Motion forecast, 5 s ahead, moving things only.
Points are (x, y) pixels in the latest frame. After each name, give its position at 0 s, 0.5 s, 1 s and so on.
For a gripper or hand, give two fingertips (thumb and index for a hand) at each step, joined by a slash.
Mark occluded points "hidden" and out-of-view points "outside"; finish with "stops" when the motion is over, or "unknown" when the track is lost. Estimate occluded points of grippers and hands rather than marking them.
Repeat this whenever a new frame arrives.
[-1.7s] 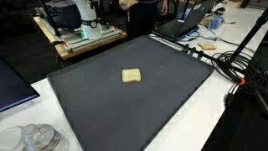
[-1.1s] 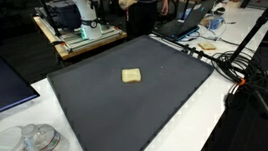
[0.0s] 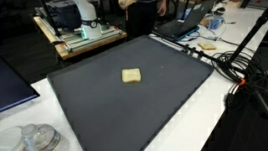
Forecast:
human hand on the right: (158, 12)/(161, 16) (155, 9)/(156, 13) (153, 7)/(152, 11) outside outside outside (152, 7)/(151, 9) (161, 14)/(162, 17) (160, 12)/(162, 15) (156, 8)/(157, 10) (154, 6)/(155, 8)
gripper: outside outside outside outside outside outside outside outside outside outside (140, 21)/(143, 20)

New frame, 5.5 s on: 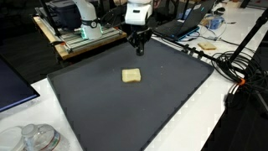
gripper: (138, 51)/(141, 50) (140, 62)/(144, 61) (138, 63)/(142, 63) (137, 56)/(141, 57) (144, 47)/(147, 48) (148, 49)/(151, 51) (149, 57)/(151, 59) (143, 58)/(146, 59) (132, 60)/(135, 59) (129, 61)/(132, 59) (126, 69)/(129, 67)

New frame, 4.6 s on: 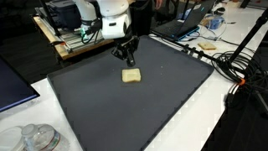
gripper: (128, 62)/(131, 60) (127, 70)/(130, 67) (128, 71)/(131, 68) (122, 70)/(125, 68) (114, 64)/(117, 62) (114, 53)/(117, 51) (122, 48)/(125, 47) (121, 50)/(124, 48) (121, 50)/(124, 48) (118, 47)/(120, 46) (134, 35)/(136, 35)

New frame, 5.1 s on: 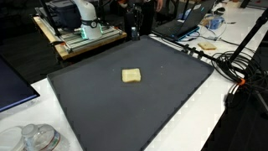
gripper: (136, 36)/(137, 36) (135, 50)/(136, 49) (136, 62)/(138, 61) (136, 68)/(138, 67) (135, 69)/(137, 67) (134, 70)/(136, 68) (135, 72)/(136, 70) stops

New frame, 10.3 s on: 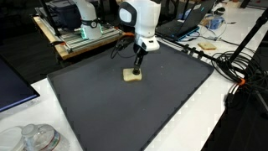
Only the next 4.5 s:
gripper: (136, 72)/(137, 70) (133, 68)/(134, 66) (132, 63)/(133, 61) (133, 61)/(134, 59) (140, 54)/(142, 53) (148, 49)/(150, 48) (147, 50)/(149, 49) (147, 46)/(149, 46) (145, 51)/(148, 52) (143, 56)/(146, 58)

